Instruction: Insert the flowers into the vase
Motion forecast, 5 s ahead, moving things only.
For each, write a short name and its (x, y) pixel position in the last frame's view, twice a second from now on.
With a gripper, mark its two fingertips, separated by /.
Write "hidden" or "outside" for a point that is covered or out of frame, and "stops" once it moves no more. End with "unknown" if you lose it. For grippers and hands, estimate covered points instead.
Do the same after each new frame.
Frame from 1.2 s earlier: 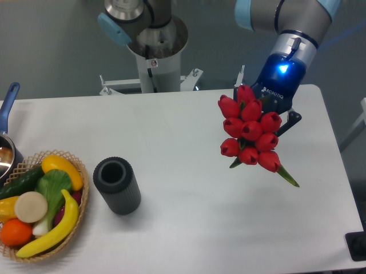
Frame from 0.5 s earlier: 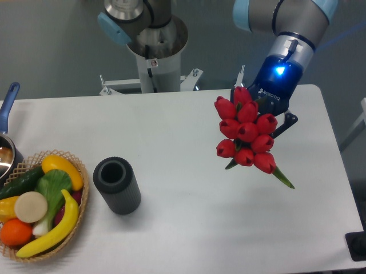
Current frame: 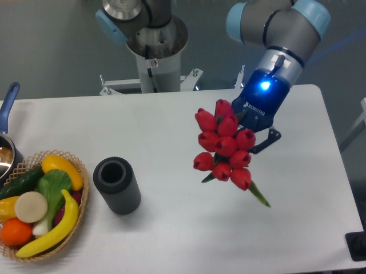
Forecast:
red tulip bouquet: (226, 147) (203, 152) (165, 135) (128, 118) (100, 108) (92, 113) (94, 125) (97, 137) (98, 148) (99, 160) (101, 163)
gripper: (229, 166)/(214, 157) (213, 171)/(198, 162) (178, 166)/(165, 154) (133, 146)/(122, 132) (97, 131)/(88, 116) (89, 136)/(81, 121) (93, 147)/(85, 132) (96, 154)/(88, 139) (97, 168)/(90, 154) (97, 175)/(90, 161) (98, 176)/(90, 161)

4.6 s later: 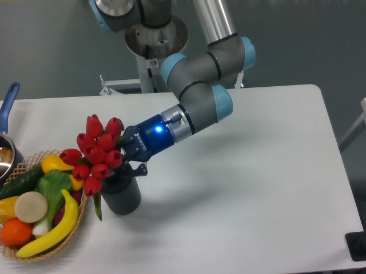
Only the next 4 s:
red tulip bouquet: (100, 162) (101, 164) (102, 166) (104, 166) (109, 165) (109, 167) (106, 170) stops
gripper: (97, 175)/(90, 161) (98, 176)/(90, 162) (102, 179)/(95, 165) (111, 184)/(96, 156) (124, 181)/(104, 149) (128, 181)/(108, 152) (133, 180)/(112, 152) (193, 155)/(167, 137) (288, 103)/(251, 96)

